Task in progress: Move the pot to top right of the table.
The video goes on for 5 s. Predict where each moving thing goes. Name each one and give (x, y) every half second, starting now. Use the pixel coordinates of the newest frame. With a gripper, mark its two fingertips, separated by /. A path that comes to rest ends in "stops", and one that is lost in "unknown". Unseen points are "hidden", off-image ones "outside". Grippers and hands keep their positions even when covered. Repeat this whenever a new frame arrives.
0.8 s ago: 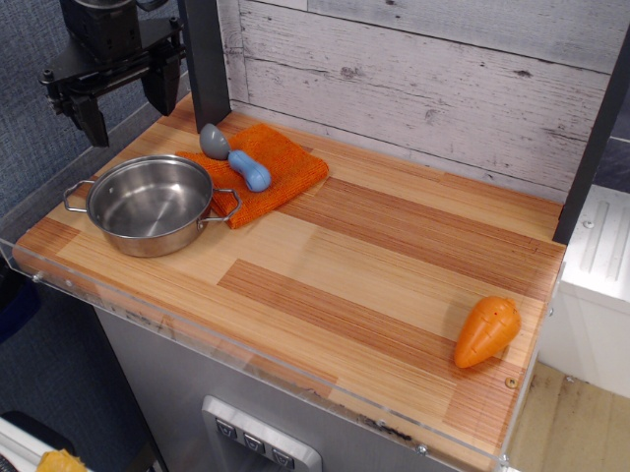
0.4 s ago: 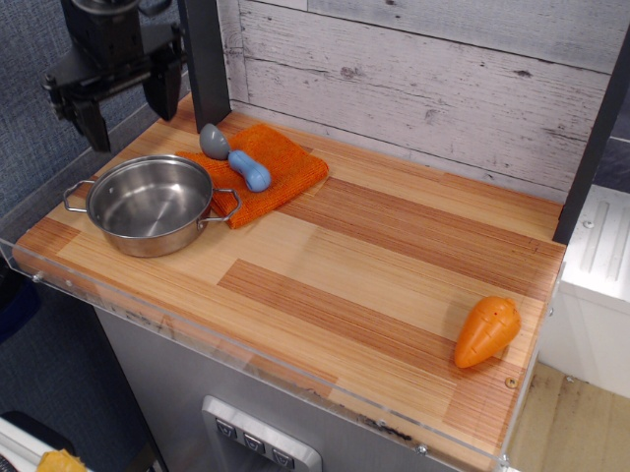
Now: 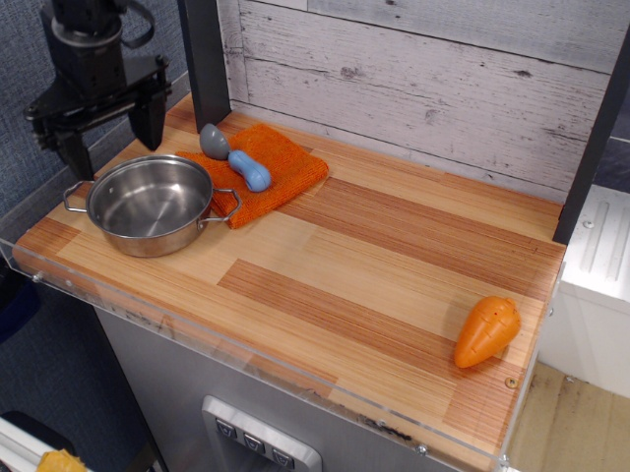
steel pot with two handles: (151, 206) (151, 206) (151, 206) (151, 206) (152, 204) (149, 198) (128, 181) (176, 172) (272, 168) (366, 190) (411, 213)
black robot gripper: (87, 181)/(154, 149) (72, 205)/(140, 173) (65, 229)/(133, 198) (72, 252)/(137, 222) (86, 248)/(127, 227) (94, 233)/(111, 222) (73, 206)/(89, 195) (118, 192)/(133, 182) (207, 188)/(223, 178) (298, 204)/(316, 194) (345, 225)/(363, 216)

